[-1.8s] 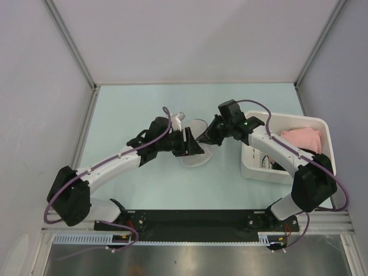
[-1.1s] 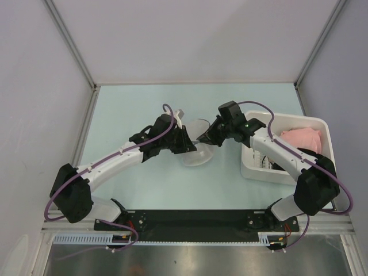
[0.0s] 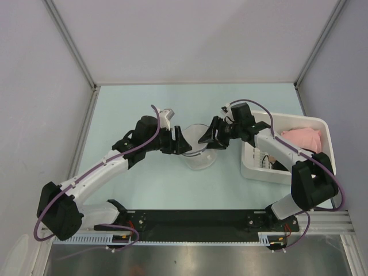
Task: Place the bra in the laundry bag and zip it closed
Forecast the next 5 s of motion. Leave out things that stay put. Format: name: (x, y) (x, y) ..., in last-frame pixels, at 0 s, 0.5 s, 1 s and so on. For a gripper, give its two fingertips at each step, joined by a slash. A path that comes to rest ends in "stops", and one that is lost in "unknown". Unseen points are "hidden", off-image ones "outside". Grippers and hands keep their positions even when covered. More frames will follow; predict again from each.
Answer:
robot's left gripper: (180, 147)/(191, 148) (180, 150)/(193, 149) (194, 159)/(205, 161) (200, 151)/(210, 157) (201, 148)/(208, 157) (204, 153)/(207, 157) (205, 155)/(205, 155) (199, 158)/(199, 158) (193, 157)/(193, 157) (190, 158)/(190, 158) (184, 154)/(192, 164)
robot's right gripper: (199, 142)/(205, 147) (203, 150)/(213, 157) (209, 153)/(218, 161) (213, 147)/(219, 153) (217, 152)/(223, 155) (213, 161)/(218, 162) (208, 159)/(210, 159) (216, 160)/(216, 160) (209, 156)/(220, 158) (206, 142)/(215, 148) (205, 148)/(205, 148)

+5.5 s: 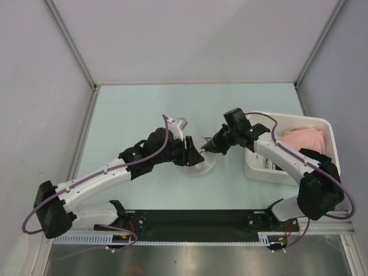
white mesh laundry bag: (200, 155) (202, 154) (201, 154) (200, 153) (199, 151) (197, 146) (204, 149) (204, 149) (206, 151) (208, 151) (208, 148)
robot's left gripper: (195, 157)/(203, 159) (201, 158)/(209, 158) (198, 153)/(206, 154) (199, 149)/(199, 149) (184, 151)/(184, 151) (187, 154)/(187, 154) (197, 151)/(197, 151) (203, 151)/(203, 151) (210, 154)/(210, 154) (208, 155)/(208, 155) (178, 160)/(178, 160)
robot's right gripper: (203, 149)/(203, 149) (205, 147)/(205, 147) (204, 147)/(204, 147) (203, 145)/(203, 145) (206, 145)/(206, 145) (196, 127)/(201, 132) (204, 135)/(213, 142) (209, 142)/(216, 149) (213, 148)/(217, 155) (214, 149)/(214, 149) (216, 144)/(216, 144)

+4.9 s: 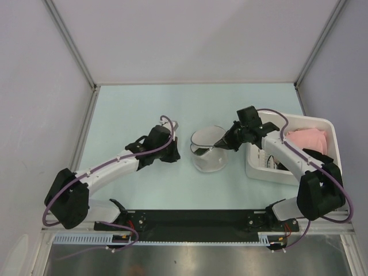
robot's left gripper: (180, 157)/(180, 157) (182, 149)/(192, 153) (193, 148)/(198, 153) (194, 149)/(194, 149) (196, 147)/(196, 147) (197, 149)/(197, 149) (197, 150)/(197, 150) (195, 153)/(195, 153) (198, 156)/(198, 156) stops
robot's right gripper: (216, 145)/(216, 145) (208, 141)/(208, 141) (202, 144)/(202, 145) (203, 146)/(207, 149) (200, 152)/(202, 152) (197, 152)/(200, 153) (197, 152)/(197, 152) (208, 146)/(208, 146) (201, 156)/(204, 156) (199, 158)/(202, 158) (199, 156)/(200, 156)

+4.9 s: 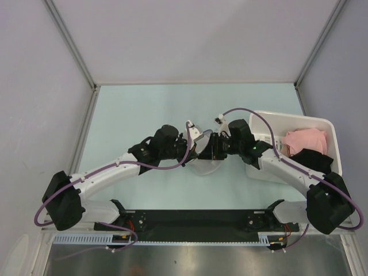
white mesh laundry bag: (205, 151) (205, 151) (206, 151) (206, 152) (207, 152) (205, 154) (205, 158) (204, 164) (201, 165) (195, 155) (191, 146)
robot's left gripper: (198, 156)/(198, 156) (198, 156)/(198, 156) (200, 153)/(200, 153) (197, 150)/(197, 150) (198, 146)/(203, 154) (178, 141)/(194, 155) (185, 162)/(196, 152) (186, 171)/(193, 154) (190, 166)/(194, 161) (186, 141)/(186, 141) (181, 140)/(181, 140)
robot's right gripper: (199, 157)/(201, 157) (201, 157)/(201, 157) (208, 152)/(208, 152) (217, 151)/(217, 151) (213, 153)/(213, 153) (212, 156)/(212, 156) (208, 163)/(208, 163) (206, 170)/(208, 171) (203, 175)/(206, 176) (195, 166)/(206, 170) (195, 145)/(205, 156)

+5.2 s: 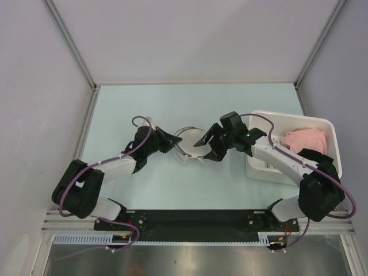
robot's left gripper: (181, 139)/(181, 139) (179, 141)/(181, 139) (159, 139)/(166, 138) (185, 161)/(193, 162) (185, 157)/(193, 157) (182, 158)/(190, 159) (185, 156)/(185, 156) (171, 149)/(171, 149) (182, 151)/(182, 151) (187, 151)/(187, 151) (188, 153)/(188, 153)
robot's right gripper: (195, 146)/(204, 156) (196, 153)/(198, 155) (195, 151)/(195, 152) (196, 149)/(196, 150) (197, 150)/(197, 150) (197, 150)/(197, 151) (197, 151)/(197, 151) (198, 148)/(198, 148) (194, 136)/(204, 144) (194, 147)/(200, 156) (191, 151)/(192, 152)

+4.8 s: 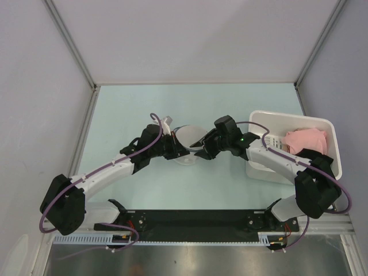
white mesh laundry bag: (190, 144) (186, 141) (182, 138) (182, 138) (184, 139) (184, 140) (183, 138) (183, 136) stops
robot's left gripper: (189, 152)/(189, 152) (179, 153)/(179, 153) (169, 148)/(169, 148) (186, 154)/(186, 154) (191, 155)/(191, 155) (175, 151)/(175, 151) (180, 150)/(180, 150) (189, 149)/(189, 149) (190, 152)/(190, 152) (169, 146)/(169, 146) (183, 150)/(183, 150)
robot's right gripper: (191, 147)/(195, 154) (194, 151)/(194, 151) (194, 138)/(194, 138) (196, 142)/(205, 149) (191, 146)/(196, 151) (201, 144)/(201, 144) (193, 124)/(198, 126) (192, 145)/(203, 151) (192, 147)/(192, 147) (199, 142)/(199, 142) (196, 134)/(206, 140)

